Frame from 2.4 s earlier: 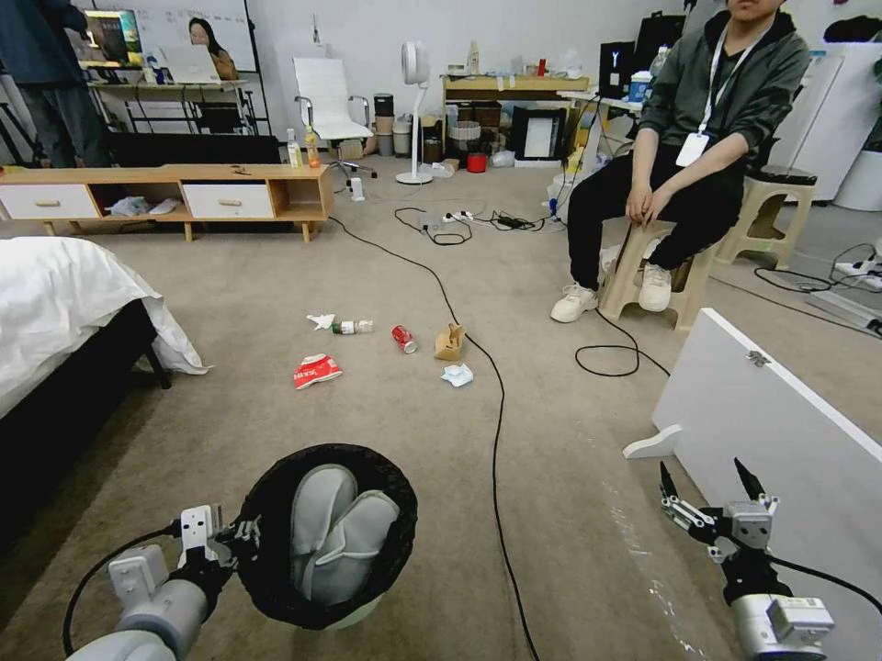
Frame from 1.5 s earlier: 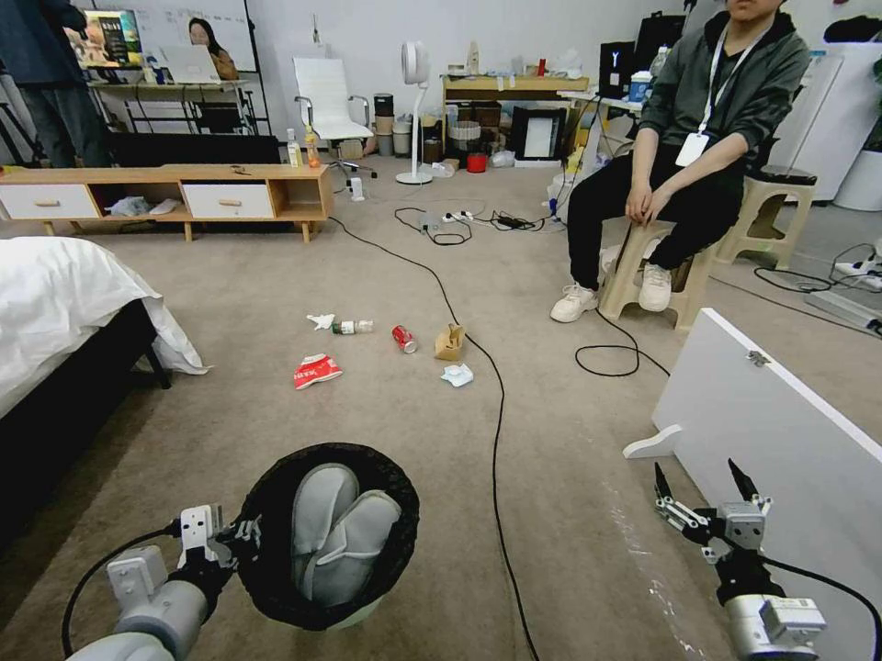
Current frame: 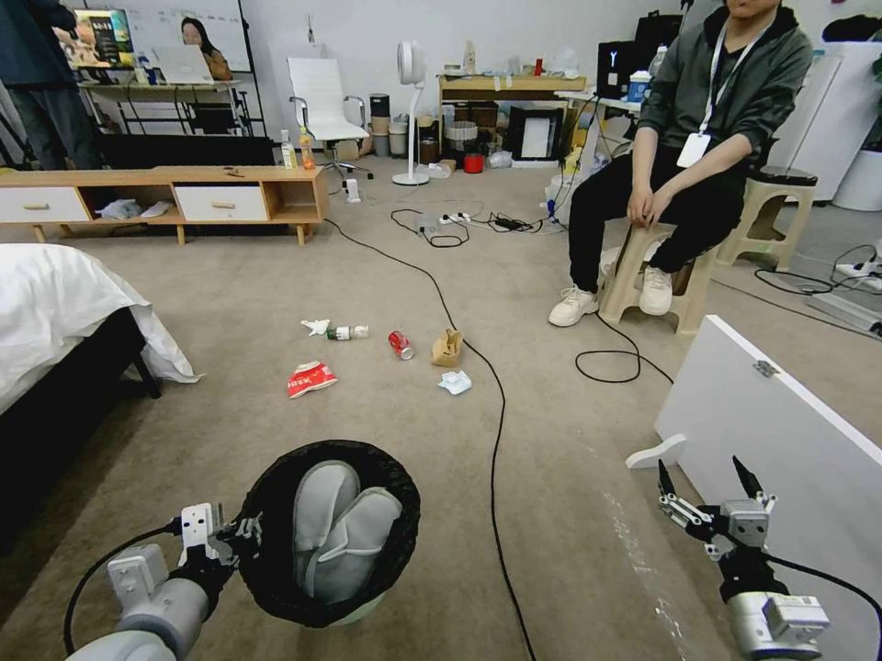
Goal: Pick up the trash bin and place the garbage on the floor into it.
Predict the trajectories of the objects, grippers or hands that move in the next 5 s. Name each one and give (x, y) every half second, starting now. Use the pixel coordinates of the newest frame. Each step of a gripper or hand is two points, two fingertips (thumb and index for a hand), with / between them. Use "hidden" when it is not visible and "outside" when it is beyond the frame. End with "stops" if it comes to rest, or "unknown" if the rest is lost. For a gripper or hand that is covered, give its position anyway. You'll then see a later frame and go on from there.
light blue face mask: (456, 381) (456, 403) (456, 424) (458, 446) (458, 448) (463, 506) (469, 565) (474, 610) (476, 634) (478, 658) (478, 658)
brown paper bag: (446, 350) (446, 366) (446, 383) (446, 401) (448, 402) (452, 447) (456, 491) (459, 526) (459, 548) (459, 570) (459, 570)
long black cable: (499, 386) (508, 396) (517, 406) (595, 398) (627, 364) (635, 364) (643, 364) (647, 368) (644, 380) (641, 391) (641, 391)
hand on the left: (646, 219)/(639, 229) (584, 309)/(575, 315) (521, 399)/(511, 402) (597, 395)/(583, 397) (623, 361)/(608, 362) (678, 351)/(663, 356) (732, 341)/(719, 351) (772, 339)/(759, 353) (790, 351)/(776, 367) (808, 362)/(792, 381) (808, 362)/(792, 381)
hand on the right: (650, 211)/(646, 227) (650, 220)/(642, 234) (649, 230)/(638, 241) (671, 227)/(659, 238) (675, 240)/(664, 252) outside outside outside outside outside outside
robot's right gripper: (736, 465)/(661, 466) (737, 465)/(662, 467) (735, 464)/(660, 466) (732, 465)/(658, 466) (732, 464)/(658, 466) (733, 465)/(659, 466) (729, 464)/(656, 466) (727, 462)/(653, 464) (686, 471)/(619, 482) (649, 496)/(591, 520) (599, 520)/(558, 568)

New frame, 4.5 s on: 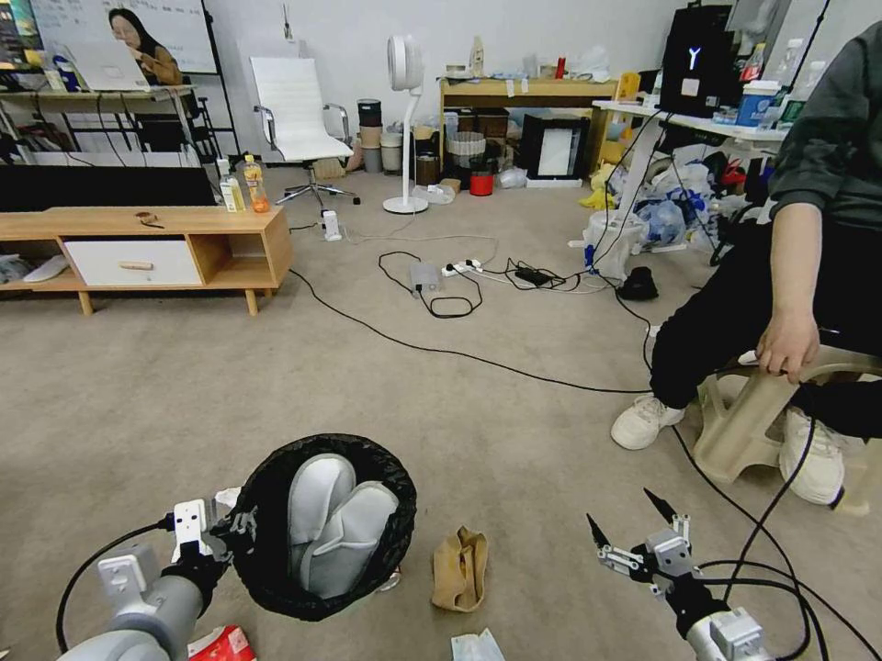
robot's left gripper: (254, 501)/(257, 500) (252, 500)/(255, 499) (254, 504)/(257, 504) (256, 509)/(258, 508) (255, 511)/(258, 510) (258, 514)/(260, 513) stops
robot's right gripper: (649, 496)/(591, 520) (599, 520)/(558, 568) (555, 555)/(530, 619) (551, 592)/outside (529, 617)/outside (509, 616)/outside (497, 613)/outside (492, 620)/outside (498, 632)/outside (493, 631)/outside (487, 636)/outside

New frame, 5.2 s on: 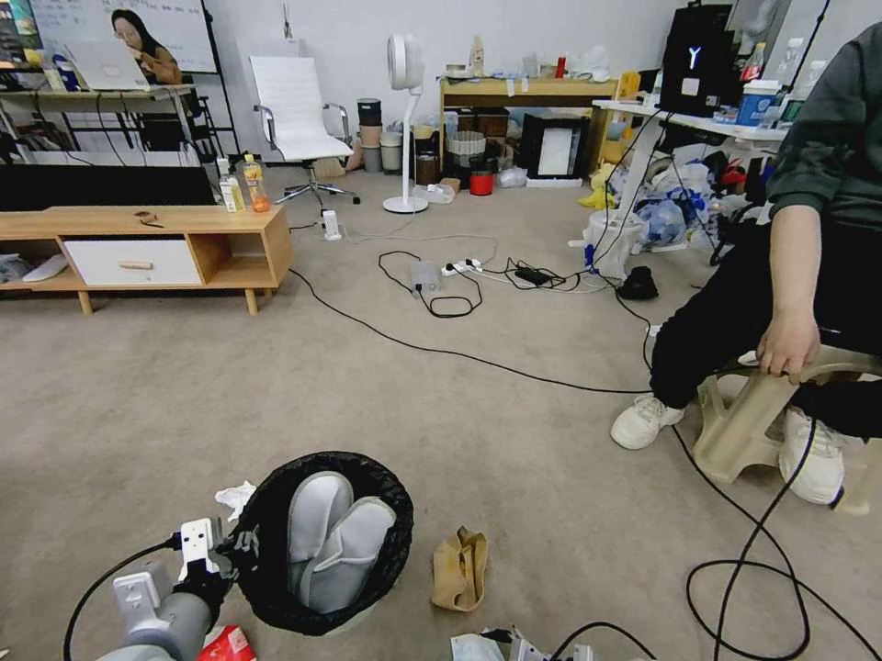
light blue face mask: (478, 658) (478, 658) (477, 659) (480, 651) (478, 601) (459, 506) (389, 417) (326, 441) (317, 478) (327, 493) (355, 560)
hand on the left: (808, 362)/(792, 381) (808, 362)/(792, 381) (808, 362)/(792, 381) (808, 362)/(794, 381) (811, 356)/(798, 375) (816, 345)/(806, 362) stops
robot's right gripper: (486, 638)/outside (487, 643)/outside outside outside (498, 585)/(498, 585) (492, 488)/(491, 489) (402, 402)/(401, 403) (325, 404)/(324, 404) (333, 471)/(333, 472) (344, 465)/(338, 481) (345, 463)/(323, 522)

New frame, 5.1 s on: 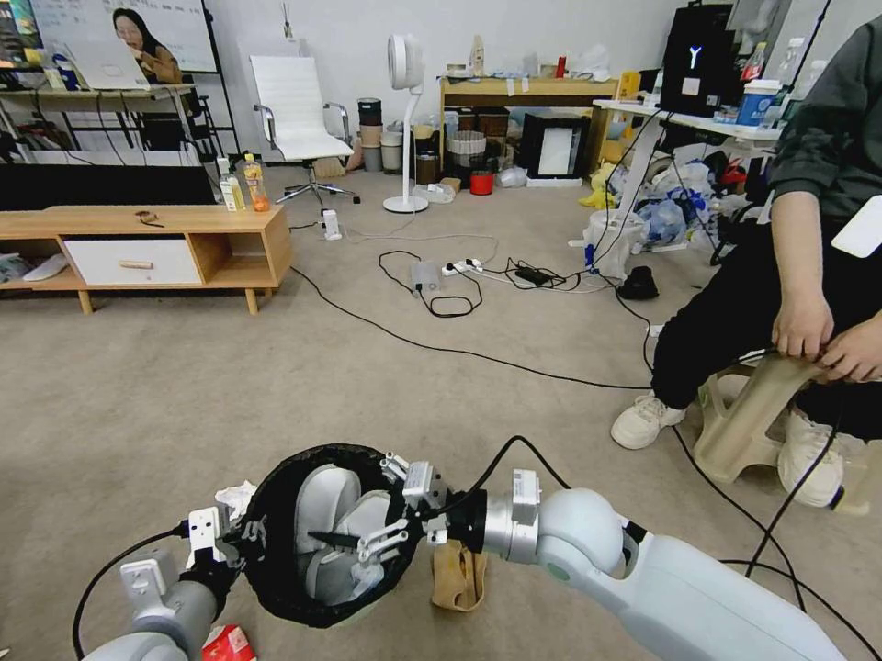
trash bin with black liner: (331, 534) (331, 534) (330, 532) (327, 526) (324, 520) (317, 514) (304, 507) (297, 505) (299, 510) stops
light blue face mask: (361, 576) (361, 576) (360, 573) (358, 567) (357, 561) (351, 555) (339, 547) (333, 545) (335, 549) stops
hand on the left: (823, 343)/(810, 361) (821, 345)/(808, 362) (818, 343)/(805, 360) (814, 338)/(800, 354) (810, 332)/(796, 349) (808, 332)/(795, 348) (809, 338)/(797, 355) (808, 342)/(795, 359) (804, 342)/(791, 359) stops
hand on the right: (828, 348)/(816, 368) (827, 348)/(813, 367) (826, 347)/(812, 364) (826, 342)/(813, 359) (827, 337)/(814, 354) (825, 336)/(813, 353) (821, 340)/(809, 358) (816, 343)/(803, 361) (813, 342)/(799, 360) stops
robot's left gripper: (263, 510)/(265, 509) (262, 509)/(265, 509) (262, 510)/(265, 510) (260, 503)/(263, 502) (258, 498)/(261, 498) (245, 477)/(249, 476) (228, 480)/(231, 479) (226, 484)/(229, 483) (227, 489)/(230, 488) stops
robot's right gripper: (341, 470)/(316, 541) (351, 475)/(324, 554) (370, 398)/(338, 477) (517, 313)/(472, 370) (604, 408)/(551, 424) (598, 506)/(549, 520) (567, 536)/(521, 552) (523, 535)/(481, 552) (468, 561)/(427, 578) (466, 571)/(426, 589) (475, 570)/(436, 586)

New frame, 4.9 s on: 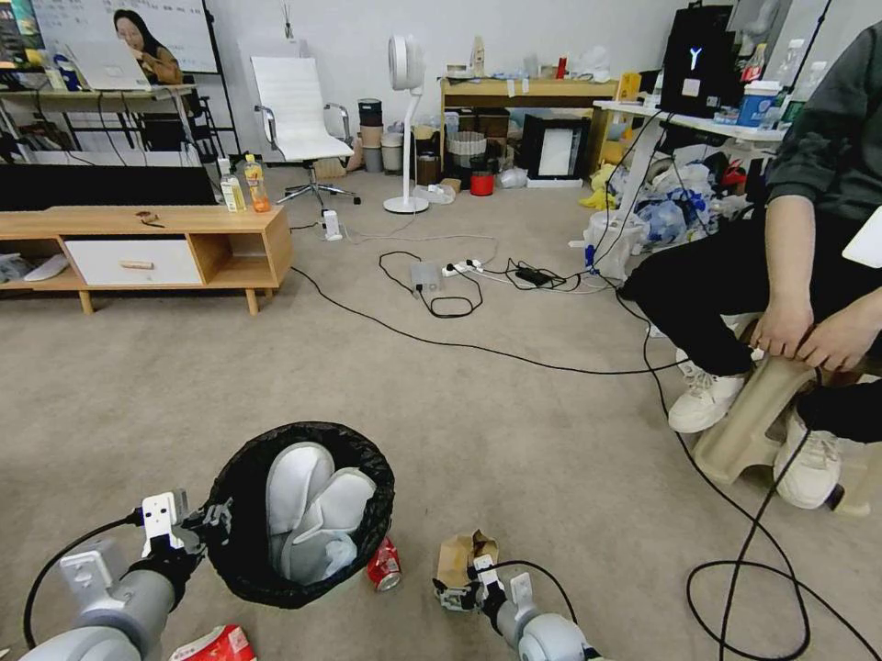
trash bin with black liner: (300, 514) (298, 514) (299, 515) (297, 516) (295, 514) (295, 513) (300, 515) (305, 518) (312, 521) stops
brown paper bag: (464, 570) (463, 573) (459, 578) (462, 570) (479, 523) (484, 474) (442, 419) (401, 365) (340, 361) (316, 424) (328, 459)
robot's left gripper: (228, 493)/(231, 492) (226, 493)/(230, 492) (228, 493)/(231, 492) (225, 495)/(228, 494) (224, 497)/(227, 497) (224, 493)/(227, 492) (226, 496)/(229, 495) (227, 498)/(230, 497) (240, 497)/(243, 496) (247, 497)/(250, 496) (247, 496)/(250, 495)
robot's right gripper: (475, 570)/(436, 587) (474, 571)/(439, 587) (464, 579)/(452, 585) (466, 578)/(465, 578) (480, 561)/(480, 561) (499, 460)/(499, 460) (516, 372)/(515, 372) (448, 325)/(447, 325) (315, 372)/(315, 373) (314, 424)/(314, 424) (336, 456)/(336, 456)

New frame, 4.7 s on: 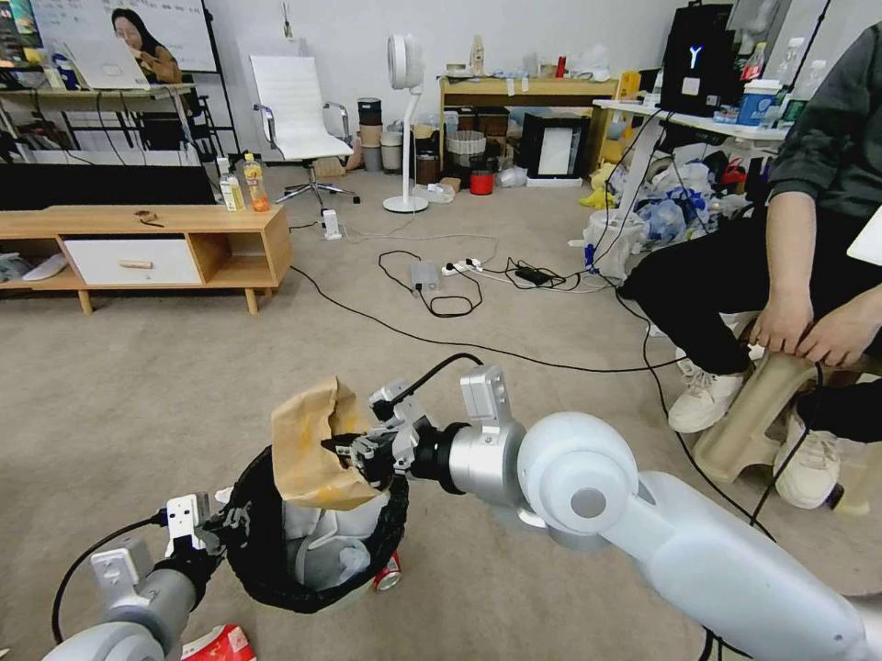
brown paper bag: (325, 446) (329, 468) (318, 549) (325, 546) (327, 543) stops
long black cable: (641, 369) (641, 369) (641, 369) (641, 369) (641, 369) (641, 369) (651, 373) (673, 383) (700, 394) (743, 413) (791, 438)
hand on the left: (802, 337)/(788, 354) (802, 337)/(788, 354) (802, 337)/(788, 354) (802, 337)/(788, 354) (802, 337)/(788, 354) (802, 337)/(788, 354) (820, 345)/(805, 361) (853, 361)/(835, 374) (874, 372)/(854, 381) outside outside
hand on the right: (809, 337)/(795, 355) (809, 337)/(795, 355) (809, 337)/(795, 355) (809, 337)/(795, 355) (809, 337)/(795, 355) (809, 337)/(795, 355) (827, 343)/(813, 361) outside outside outside outside
robot's left gripper: (247, 497)/(250, 496) (247, 495)/(250, 495) (247, 493)/(250, 492) (247, 493)/(250, 492) (245, 494)/(247, 493) (239, 489)/(242, 488) (238, 485)/(241, 484) stops
robot's right gripper: (330, 447)/(330, 447) (333, 468)/(333, 468) (330, 488)/(308, 503) (345, 485)/(290, 522) (393, 343)/(330, 374) (463, 312)/(405, 330) (544, 348)/(491, 355) (568, 392)/(517, 397) (564, 413)/(514, 418) (563, 423)/(513, 429) (562, 424)/(512, 430)

